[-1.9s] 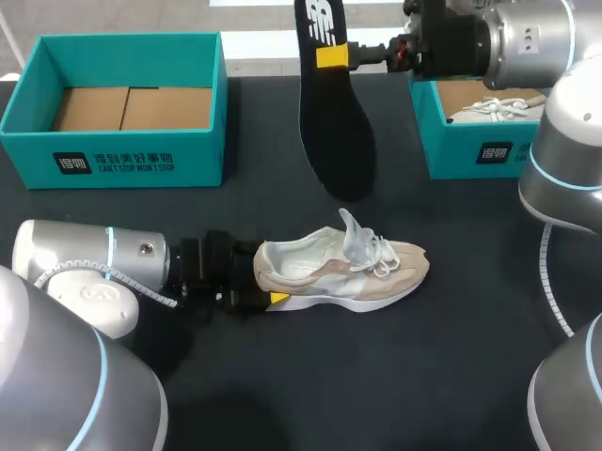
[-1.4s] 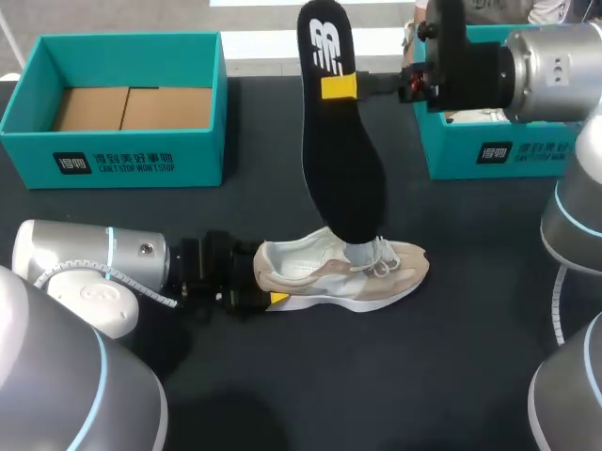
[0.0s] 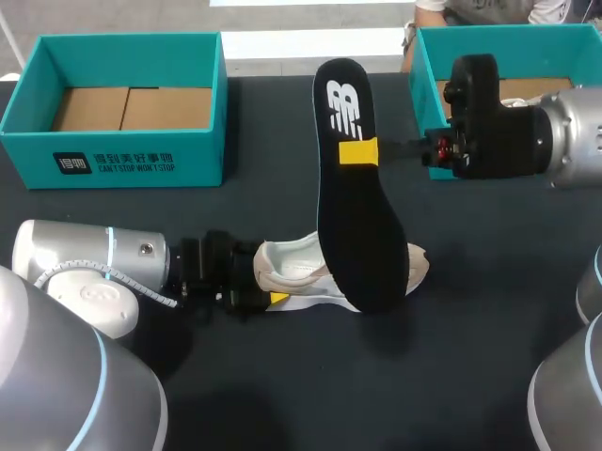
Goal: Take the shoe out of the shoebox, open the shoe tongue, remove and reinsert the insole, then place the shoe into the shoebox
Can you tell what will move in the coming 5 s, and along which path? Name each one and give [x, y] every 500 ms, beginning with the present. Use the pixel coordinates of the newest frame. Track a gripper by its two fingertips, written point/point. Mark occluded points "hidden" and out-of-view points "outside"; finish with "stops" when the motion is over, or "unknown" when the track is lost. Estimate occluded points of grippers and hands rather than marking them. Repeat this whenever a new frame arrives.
robot's left gripper: [281, 262]/[286, 298] [281, 262]/[286, 298] [280, 260]/[285, 303] [268, 259]/[272, 302] [264, 252]/[267, 296] [249, 239]/[251, 284] [252, 232]/[250, 275] [248, 232]/[248, 277] [259, 235]/[257, 279] [270, 220]/[272, 262] [299, 212]/[302, 252]

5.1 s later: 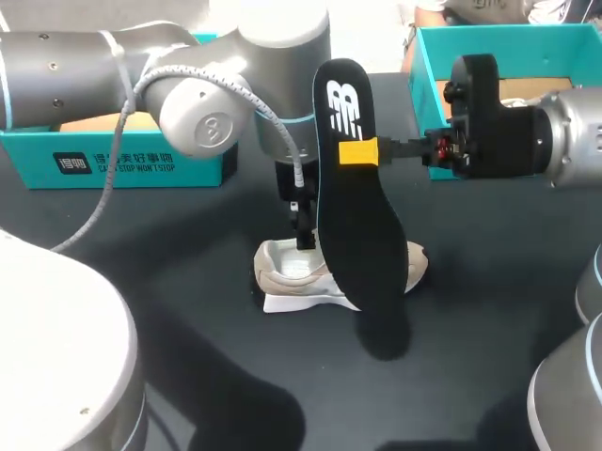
beige and white sneaker: [340, 271] [340, 271] [340, 271] [336, 269] [329, 266] [326, 262] [330, 256] [334, 258] [330, 269] [325, 274] [325, 274]
robot's left gripper: [304, 218]/[306, 254] [315, 241]/[317, 257] [324, 247]/[326, 262] [323, 258]/[323, 259] [326, 255]/[324, 256] [325, 255]/[324, 256] [337, 250]/[336, 250] [351, 252]/[350, 252] [340, 263]/[338, 262] [341, 274]/[333, 272] [369, 249]/[328, 245]

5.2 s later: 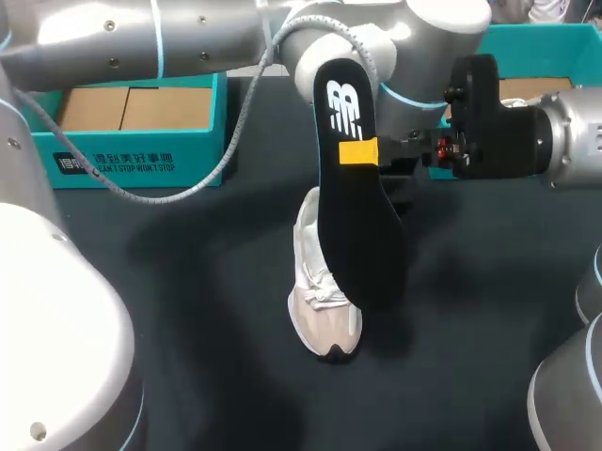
black and blue insole: [359, 193] [364, 188] [374, 179] [408, 150] [405, 148] [417, 139] [400, 133] [390, 139] [373, 128] [359, 126] [350, 134]
robot's left gripper: [377, 228]/[331, 229] [373, 171]/[322, 180] [353, 137]/[299, 152] [322, 130]/[272, 151] [316, 126]/[273, 153] [312, 97]/[278, 134] [317, 96]/[296, 141] [316, 99]/[300, 146] [331, 108]/[324, 156] [334, 104]/[328, 154] [344, 120]/[341, 156]
robot's right gripper: [339, 158]/[338, 158] [339, 158]/[338, 158] [357, 138]/[357, 138] [399, 104]/[399, 105] [397, 106]/[397, 107] [415, 94]/[415, 95] [399, 88]/[398, 90] [392, 97]/[392, 98] [364, 78]/[364, 80] [351, 92]/[351, 94] [339, 99]/[339, 100]

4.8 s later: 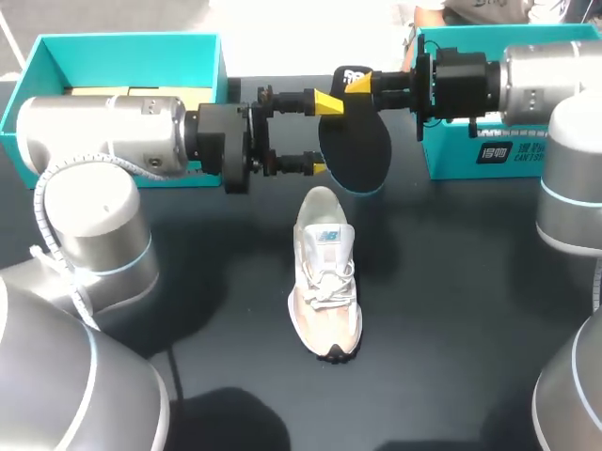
black and blue insole: [355, 133] [344, 136] [331, 139] [318, 142] [310, 145] [309, 147] [305, 139] [305, 132] [304, 128] [305, 132] [304, 140]
robot's left gripper: [341, 115]/[338, 161] [345, 131]/[345, 147] [344, 136]/[344, 139] [320, 139]/[320, 142] [312, 147]/[312, 150] [313, 147]/[313, 151] [309, 139]/[309, 144] [306, 138]/[306, 142] [305, 133]/[305, 137] stops
robot's right gripper: [345, 96]/[345, 98] [335, 100]/[335, 102] [331, 98]/[332, 104] [361, 101]/[364, 140] [408, 101]/[406, 146] stops

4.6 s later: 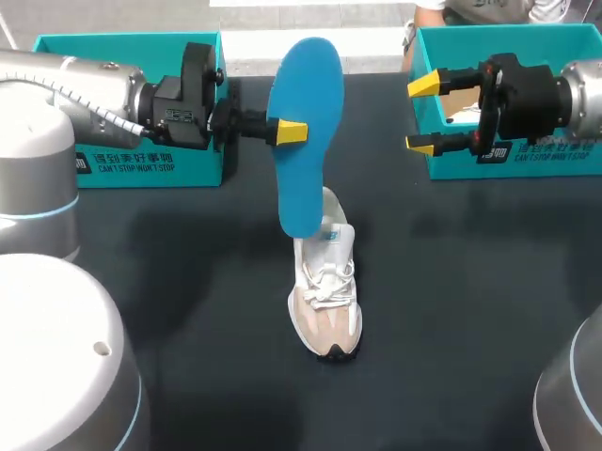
black and blue insole: [306, 133] [304, 142] [308, 155] [317, 167] [321, 169] stops
robot's left gripper: [306, 133]/[306, 135] [305, 131]/[305, 131] [310, 139]/[310, 138] [319, 147]/[318, 145] [321, 150]/[321, 147] stops
robot's right gripper: [407, 99]/[405, 145] [407, 99]/[405, 145] [407, 99]/[405, 145] [399, 102]/[406, 143] [373, 111]/[406, 149] [367, 122]/[410, 152] [334, 136]/[390, 152] [307, 141]/[368, 142] [295, 148]/[357, 145] [286, 140]/[349, 142] [316, 129]/[377, 142]

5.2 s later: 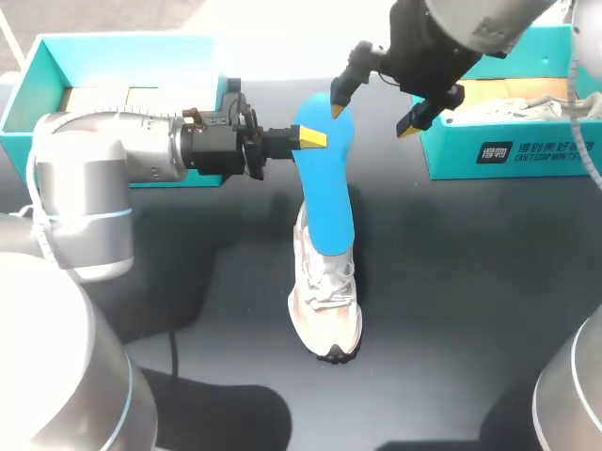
black and blue insole: [325, 170] [325, 170] [325, 170] [325, 170] [325, 170] [322, 159] [314, 127] [307, 101] [305, 97] [303, 104] [302, 112]
robot's left gripper: [325, 148]/[325, 145] [325, 148]/[325, 145] [325, 148]/[325, 145] [325, 148]/[325, 145] [325, 148]/[325, 145] [325, 146]/[325, 143] [315, 110]/[314, 109] [307, 100]/[307, 101] [306, 109]/[307, 112] [304, 115]/[305, 119] [304, 120]/[304, 124]
robot's right gripper: [333, 120]/[391, 136] [348, 116]/[394, 142] [356, 130]/[392, 157] [384, 140]/[397, 170] [397, 137]/[398, 169] [390, 130]/[393, 162] stops

